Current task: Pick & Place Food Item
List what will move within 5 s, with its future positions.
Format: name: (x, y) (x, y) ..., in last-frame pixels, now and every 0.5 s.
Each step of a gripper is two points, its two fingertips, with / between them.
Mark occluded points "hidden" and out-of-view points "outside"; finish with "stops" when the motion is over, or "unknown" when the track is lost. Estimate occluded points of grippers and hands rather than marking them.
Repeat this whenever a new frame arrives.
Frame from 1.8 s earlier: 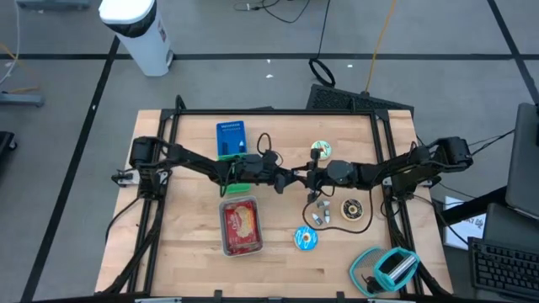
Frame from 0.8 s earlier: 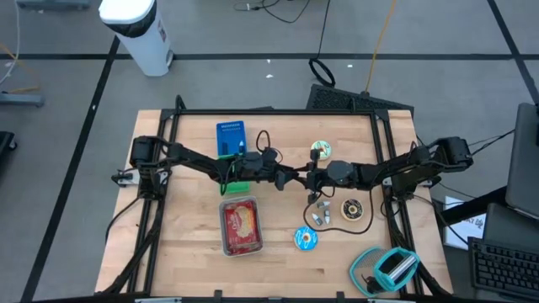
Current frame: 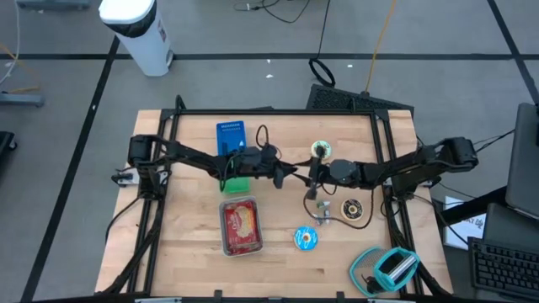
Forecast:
small grey toy bottle: (296, 168) (284, 157) (250, 145) (234, 143) hidden hidden hidden hidden hidden hidden hidden
robot's left gripper: (295, 167)/(297, 169) (285, 155)/(286, 158) (247, 143)/(250, 145) (230, 135)/(233, 135) (231, 138)/(234, 138) stops
robot's right gripper: (292, 172)/(294, 164) (306, 171)/(308, 161) (310, 171)/(312, 161) (309, 170)/(312, 160) (309, 170)/(312, 160) (309, 170)/(312, 160) (309, 170)/(312, 160) (309, 174)/(311, 165) (320, 199)/(319, 189) (326, 208)/(325, 199) (324, 210)/(322, 201)

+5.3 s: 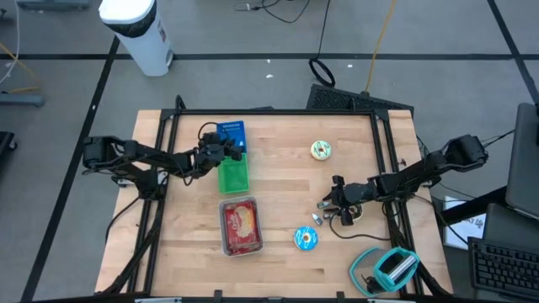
small grey toy bottle: (323, 205) (323, 205) (318, 200) (311, 189) (307, 181) (303, 179) stops
robot's left gripper: (230, 138)/(236, 139) (230, 138)/(236, 139) (230, 138)/(236, 139) (233, 140)/(238, 141) (251, 150)/(254, 152) (270, 162)/(273, 170) (292, 175)/(297, 183) (300, 174)/(306, 182) (299, 172)/(305, 180) stops
robot's right gripper: (324, 210)/(322, 201) (324, 209)/(323, 202) (319, 204)/(318, 200) (310, 190)/(310, 186) (308, 182)/(308, 178) (302, 180)/(302, 176) stops

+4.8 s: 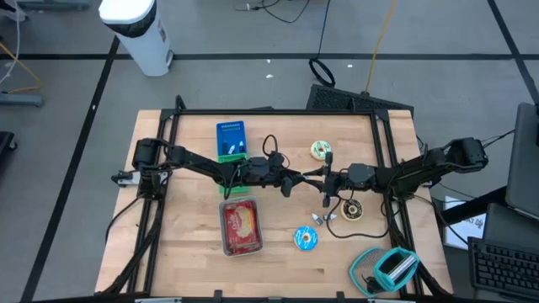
small grey toy bottle: (302, 177) (303, 176) (299, 173) (280, 163) (261, 153) (245, 145) (239, 144) (234, 143) hidden hidden hidden
robot's left gripper: (300, 173)/(304, 177) (302, 174)/(304, 177) (302, 173)/(304, 175) (301, 165)/(302, 167) (270, 147)/(272, 150) (242, 144)/(244, 146) (231, 139)/(233, 140) (228, 139)/(231, 140) (232, 140)/(235, 142) stops
robot's right gripper: (302, 179)/(302, 175) (302, 179)/(302, 175) (302, 175)/(304, 169) (304, 174)/(306, 165) (309, 172)/(311, 163) stops

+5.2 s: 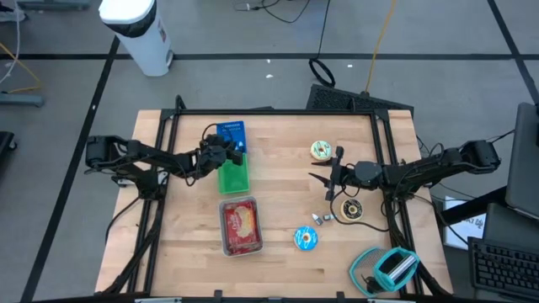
chocolate toy donut: (352, 210) (352, 210) (352, 210) (352, 210) (352, 210) (352, 210) (345, 211) (335, 213) (319, 198) (301, 179) (290, 165)
robot's left gripper: (232, 141)/(237, 142) (237, 141)/(242, 143) (243, 141)/(248, 143) (244, 143)/(249, 146) (245, 144)/(249, 146) (245, 144)/(249, 146) (245, 144)/(249, 146) (245, 144)/(249, 146) (247, 147)/(251, 149) (263, 158)/(268, 166) (277, 161)/(284, 174)
robot's right gripper: (309, 172)/(311, 164) (309, 172)/(311, 164) (310, 188)/(311, 176) (310, 184)/(312, 171) (313, 191)/(314, 179) (349, 205)/(350, 194) (350, 210)/(350, 199) (337, 208)/(338, 200) (313, 193)/(313, 187) (297, 177)/(298, 171) (291, 160)/(294, 155)

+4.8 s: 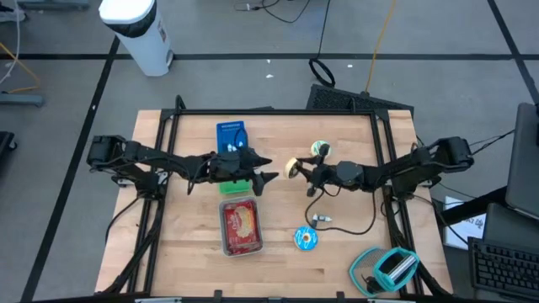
chocolate toy donut: (291, 167) (289, 161) (286, 160) (283, 155) (259, 160) (232, 164) (223, 164) (222, 164) (230, 163) stops
robot's left gripper: (272, 160)/(278, 173) (285, 161)/(292, 174) (285, 157)/(291, 166) (284, 156)/(286, 160) (258, 157)/(259, 159) (231, 164)/(233, 165) (222, 165)/(223, 165) (222, 165)/(224, 165) (231, 164)/(233, 165) stops
robot's right gripper: (293, 165)/(295, 160) (291, 159)/(293, 153) (291, 160)/(293, 154) (292, 163)/(296, 154) (303, 164)/(307, 153) stops

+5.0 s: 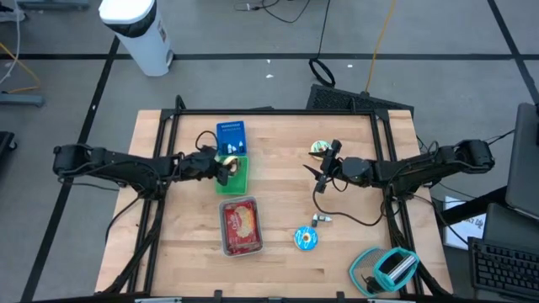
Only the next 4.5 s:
robot's left gripper: (231, 166)/(233, 167) (226, 160)/(227, 161) (224, 163)/(226, 164) (224, 163)/(226, 164) (222, 162)/(228, 165) (222, 161)/(229, 165) (221, 160)/(228, 164) (217, 159)/(224, 163) stops

